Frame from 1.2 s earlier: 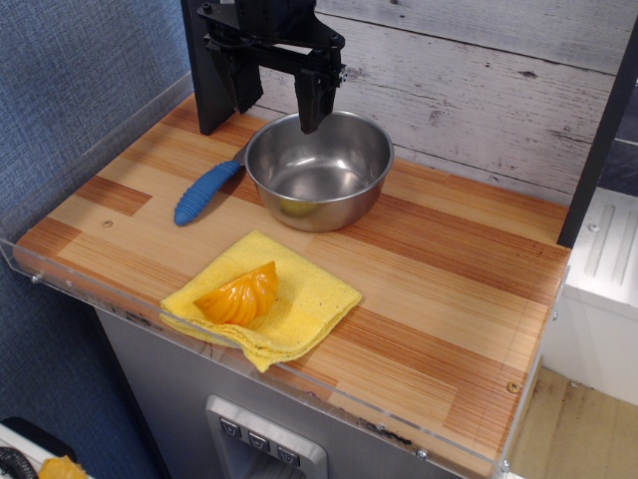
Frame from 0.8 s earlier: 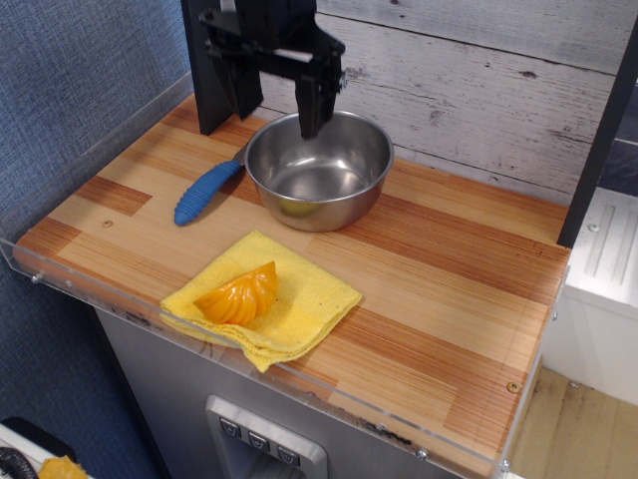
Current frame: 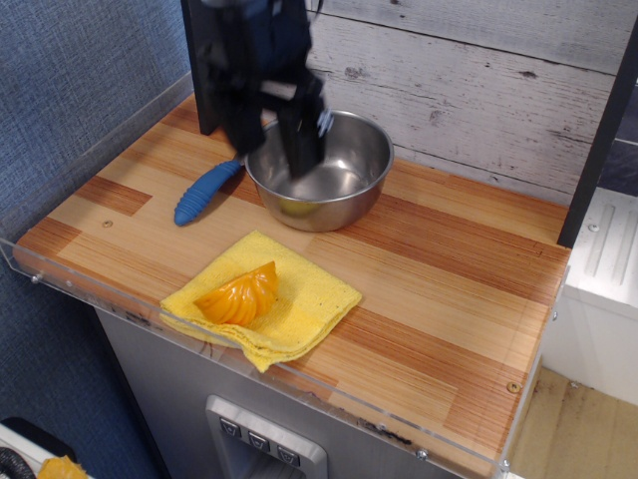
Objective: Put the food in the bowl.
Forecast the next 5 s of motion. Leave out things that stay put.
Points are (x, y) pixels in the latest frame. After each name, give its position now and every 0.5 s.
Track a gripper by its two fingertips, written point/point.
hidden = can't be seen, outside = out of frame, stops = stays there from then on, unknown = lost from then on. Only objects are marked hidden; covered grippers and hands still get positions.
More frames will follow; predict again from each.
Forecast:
orange toy pumpkin half: (240, 295) (240, 295) (240, 295) (238, 297) (238, 294) (275, 215) (308, 176) (325, 182) (335, 178) stops
black robot gripper: (245, 156)/(300, 179) (223, 211)/(276, 247) (224, 266)/(278, 307) (228, 280)/(265, 309) (233, 276)/(264, 300) (260, 172)/(282, 185) (285, 120)/(299, 126) (300, 126)/(317, 132) (305, 103)/(346, 117) (301, 80)/(361, 101) (293, 71)/(355, 92)

